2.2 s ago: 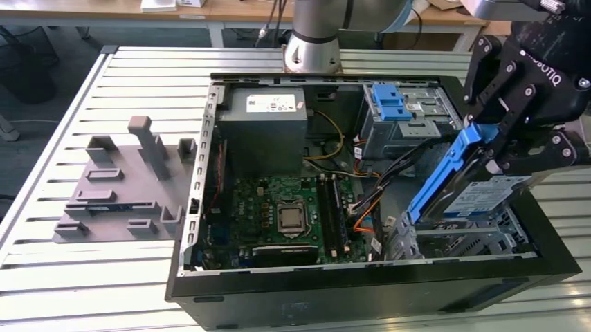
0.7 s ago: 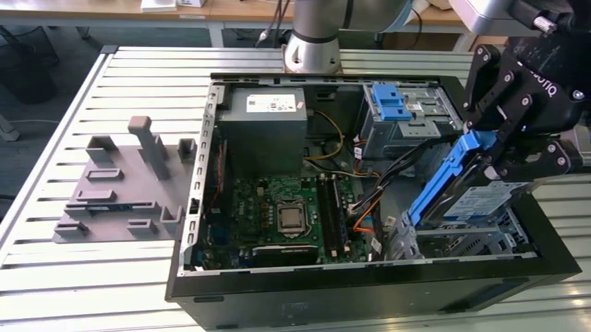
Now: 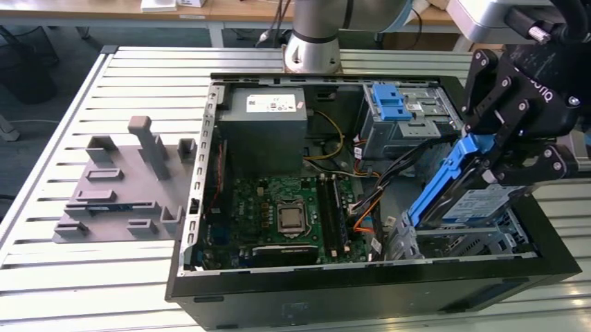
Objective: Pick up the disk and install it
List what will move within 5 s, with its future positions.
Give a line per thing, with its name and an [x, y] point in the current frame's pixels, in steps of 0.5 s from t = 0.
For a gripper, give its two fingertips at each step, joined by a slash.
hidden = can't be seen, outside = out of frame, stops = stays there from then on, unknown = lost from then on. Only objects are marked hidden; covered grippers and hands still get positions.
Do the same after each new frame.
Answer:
hard disk in blue caddy: [472, 185] [470, 187] [467, 189] [466, 190] [464, 191] [464, 192] [464, 192] [457, 204] [439, 233] [436, 239] [436, 239]
gripper: [462, 161]/[473, 183] [461, 163]/[472, 185] [459, 166]/[469, 189] [456, 170]/[467, 192] [456, 170]/[467, 192] [455, 171]/[465, 193] [455, 171]/[465, 193] [455, 171]/[465, 193] [454, 168]/[467, 196] [454, 168]/[467, 196] [456, 173]/[464, 192]

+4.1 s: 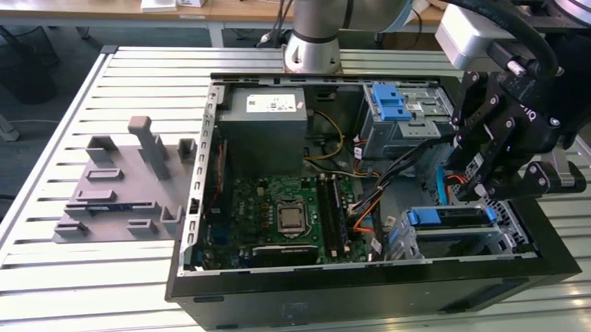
gripper: [454, 168]/[467, 196] [454, 168]/[467, 196] [457, 175]/[463, 189] [460, 181]/[460, 183] [459, 182]/[460, 183] [459, 183]/[460, 183] [459, 183]/[459, 183] [458, 180]/[458, 180] [461, 180]/[461, 181] [465, 181]/[465, 181] [467, 181]/[467, 181]

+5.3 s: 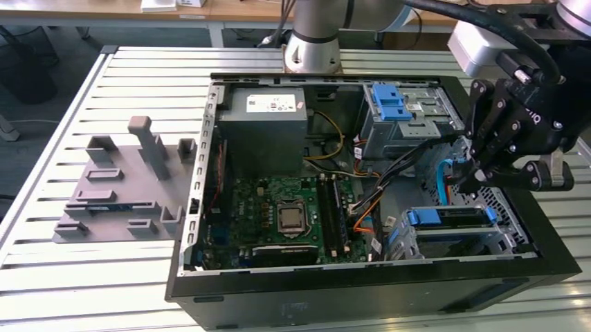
gripper: [467, 181]/[467, 182] [466, 183]/[467, 183] [466, 183]/[466, 183] [470, 183]/[470, 183] [474, 185]/[474, 185] [473, 187]/[473, 187] [475, 187]/[475, 188] [477, 189]/[477, 189] [477, 189]/[477, 189] [474, 184]/[474, 184] [473, 183]/[474, 184]

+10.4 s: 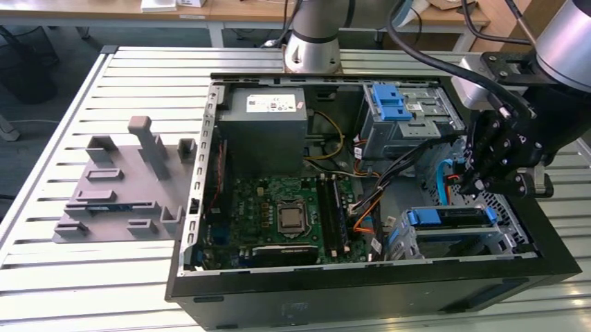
gripper: [467, 184]/[470, 191] [468, 186]/[469, 190] [469, 189]/[471, 193] [470, 191]/[472, 196] [470, 194]/[472, 198] [471, 196]/[473, 200] [470, 196]/[472, 201] [469, 198]/[471, 202] [470, 202]/[471, 206] stops

